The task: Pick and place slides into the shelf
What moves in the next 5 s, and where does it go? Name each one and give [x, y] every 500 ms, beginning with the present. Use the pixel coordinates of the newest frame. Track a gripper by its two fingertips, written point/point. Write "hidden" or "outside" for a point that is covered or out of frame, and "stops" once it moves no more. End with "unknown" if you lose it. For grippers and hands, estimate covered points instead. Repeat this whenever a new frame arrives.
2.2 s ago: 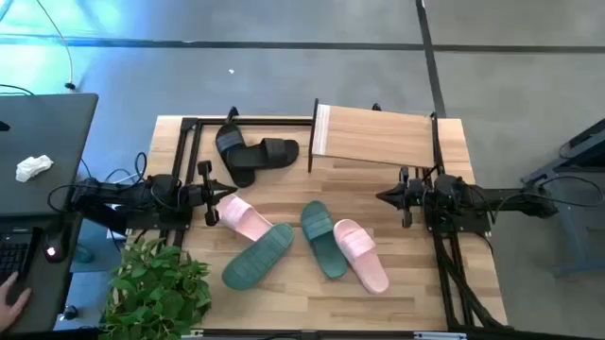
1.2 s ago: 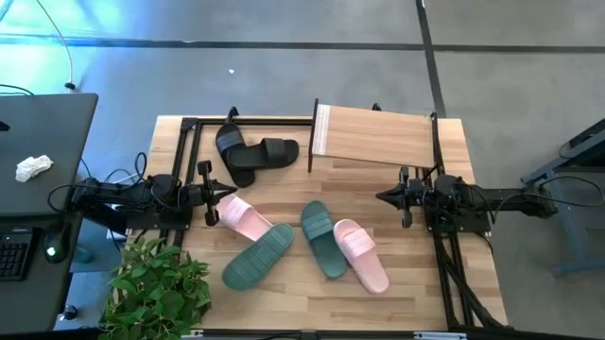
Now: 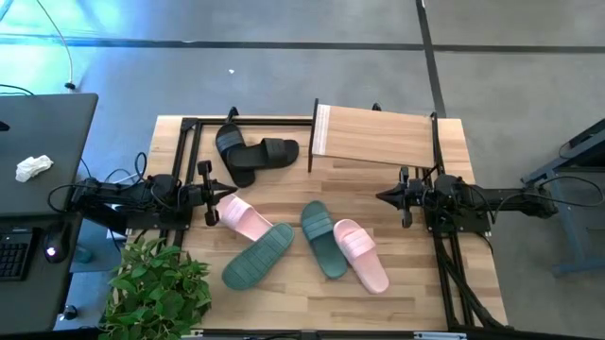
pink slide sandal: [361, 256] [361, 256] [361, 256] [361, 256] [361, 256] [361, 256] [361, 256] [361, 255] [361, 254] [377, 232] [393, 210]
robot's right gripper: [376, 197]/[376, 197] [379, 190]/[379, 190] [455, 197]/[455, 197] [380, 225]/[380, 225] [367, 253]/[367, 253] [372, 259]/[372, 259] [372, 254]/[373, 245] [363, 251]/[364, 241] [364, 237]/[364, 237] [376, 226]/[376, 226] [396, 198]/[396, 198]

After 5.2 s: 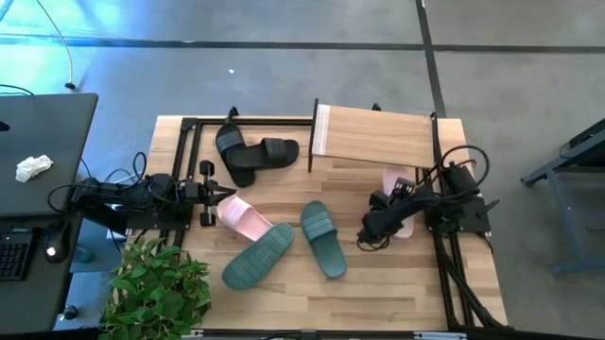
robot's right gripper: [404, 188]/[404, 188] [398, 183]/[398, 183] [397, 184]/[397, 183] [396, 189]/[399, 180] [398, 198]/[403, 189] [396, 238]/[399, 227] [402, 240]/[404, 231] [401, 233]/[403, 223] [398, 231]/[400, 221] [394, 229]/[397, 219] [394, 224]/[396, 215]

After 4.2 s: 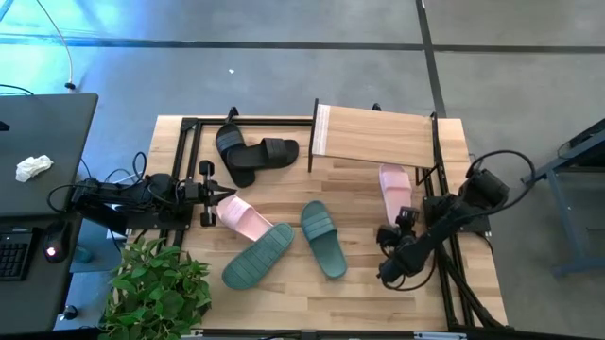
pink slide sandal: [396, 197] [396, 195] [397, 191] [399, 185] [400, 174] [402, 165] stops
robot's right gripper: [397, 229]/[399, 219] [394, 227]/[397, 217] [393, 222]/[395, 216] [400, 211]/[400, 211] [397, 198]/[397, 198] [396, 189]/[396, 189] [402, 188]/[402, 188] [401, 191]/[401, 191] [399, 192]/[401, 189] [397, 196]/[401, 189] [396, 197]/[401, 188]

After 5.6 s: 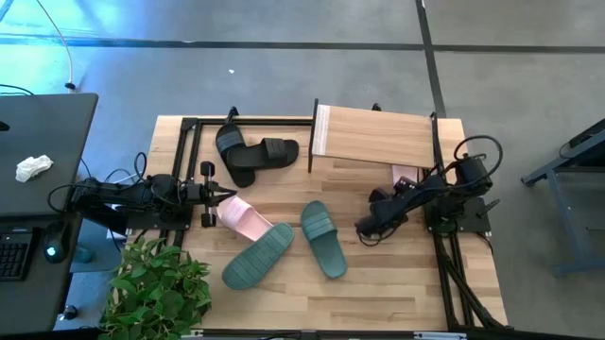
robot's left gripper: [238, 193]/[238, 193] [238, 193]/[238, 193] [234, 211]/[234, 211] [238, 200]/[238, 200] [248, 209]/[248, 209] [240, 212]/[240, 212] [235, 217]/[235, 218] [239, 213]/[240, 227] [242, 206]/[245, 222] [241, 199]/[243, 214] [241, 195]/[242, 209]
robot's right gripper: [395, 199]/[402, 187] [370, 237]/[374, 221] [355, 293]/[353, 273] [349, 284]/[348, 266] [351, 279]/[351, 261] [357, 274]/[357, 256] stops

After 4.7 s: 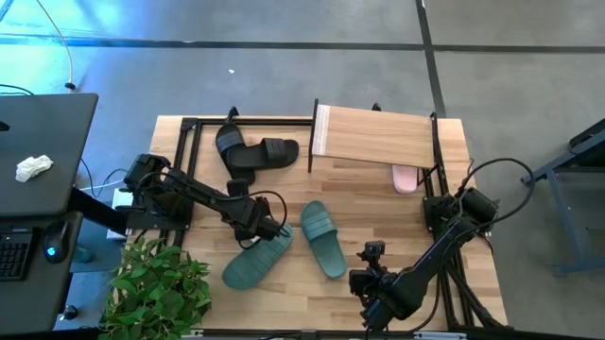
pink slide sandal: hidden [249, 218] [249, 213] [252, 211] [261, 211] [279, 214] [292, 216] [297, 216] stops
green slide sandal: [258, 256] [259, 256] [260, 257] [266, 261] [274, 264] [284, 265] [290, 266] stops
robot's left gripper: [241, 195]/[243, 210] [241, 195]/[241, 208] [242, 199]/[242, 199] [242, 194]/[242, 195] [255, 188]/[255, 189] [273, 188]/[273, 188] [298, 194]/[298, 194] [301, 195]/[301, 195] [302, 195]/[302, 195] [302, 196]/[302, 196] [302, 196]/[302, 203]
robot's right gripper: [357, 273]/[358, 255] [356, 273]/[357, 255] [356, 273]/[357, 255] [354, 270]/[356, 252] [354, 270]/[355, 253] [351, 267]/[351, 251] [325, 271]/[323, 258] [310, 259]/[307, 247] [303, 260]/[299, 249] [301, 254]/[300, 249] [301, 252]/[301, 252]

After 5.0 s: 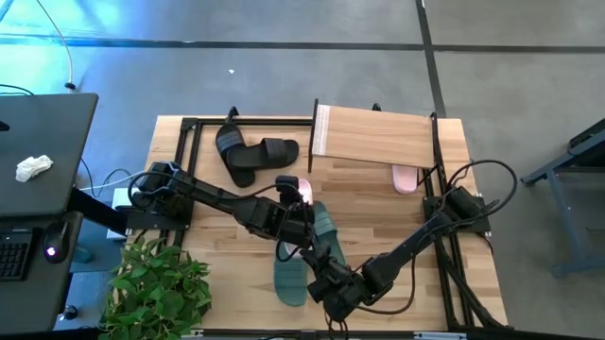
pink slide sandal: [298, 218] [313, 208] [356, 216] [368, 209] [366, 197] [365, 186] [365, 184] [365, 184] [362, 192] [359, 199] [357, 201]
robot's left gripper: [302, 196]/[302, 203] [301, 195]/[302, 213] [298, 202]/[298, 219] [298, 199]/[299, 215] [299, 197]/[300, 214] [302, 195]/[303, 211] [306, 204]/[305, 220] [336, 223]/[330, 235] [348, 219]/[342, 230] [351, 222]/[344, 232] [350, 215]/[345, 225]
robot's right gripper: [301, 252]/[301, 252] [311, 244]/[311, 244] [350, 245]/[350, 245] [358, 233]/[358, 233] [362, 210]/[362, 210] [355, 208]/[356, 208] [352, 206]/[353, 205] [353, 210]/[353, 210] [355, 223]/[355, 223] [354, 227]/[354, 226] [352, 229]/[352, 229]

